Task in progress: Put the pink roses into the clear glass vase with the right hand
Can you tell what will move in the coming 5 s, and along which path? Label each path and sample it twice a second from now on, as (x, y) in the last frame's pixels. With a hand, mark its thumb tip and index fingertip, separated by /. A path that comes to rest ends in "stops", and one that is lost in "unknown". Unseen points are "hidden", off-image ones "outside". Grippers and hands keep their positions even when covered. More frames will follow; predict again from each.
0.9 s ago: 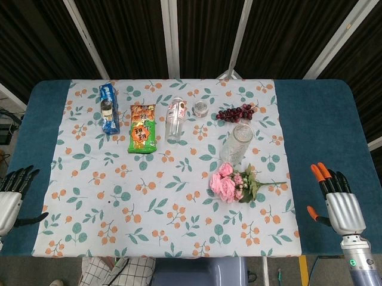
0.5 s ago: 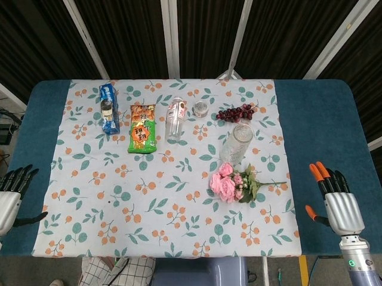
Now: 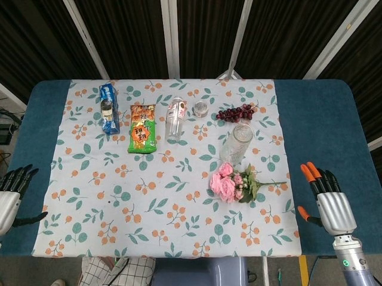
pink rose bouquet: (237, 184) (237, 184) (237, 184) (236, 183) (240, 184) (269, 148) (314, 91) (286, 74) (272, 76) (273, 79) (269, 89)
right robot hand: (299, 207)/(302, 166) (269, 208)/(264, 169) (255, 203)/(250, 166) (247, 200)/(241, 170) (251, 201)/(248, 176) (270, 169)/(276, 150) (286, 112)/(298, 100) (257, 92)/(270, 83) (246, 93)/(258, 85) (245, 97)/(258, 88) (242, 105)/(255, 96)

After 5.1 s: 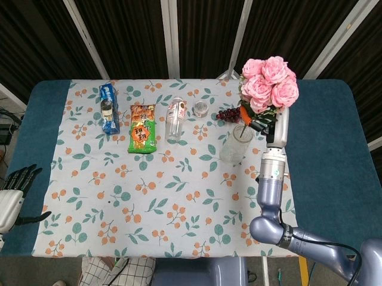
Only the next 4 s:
pink rose bouquet: (267, 91) (264, 102) (263, 109) (258, 115) (257, 116) (255, 122) (258, 128) stops
right robot hand: (242, 107)/(254, 98) (241, 116)/(252, 106) (240, 121)/(252, 111) (236, 127)/(249, 116) (235, 131)/(250, 114) (232, 140)/(252, 117) (240, 154)/(263, 125) (267, 173)/(287, 139) (306, 195)/(310, 155)

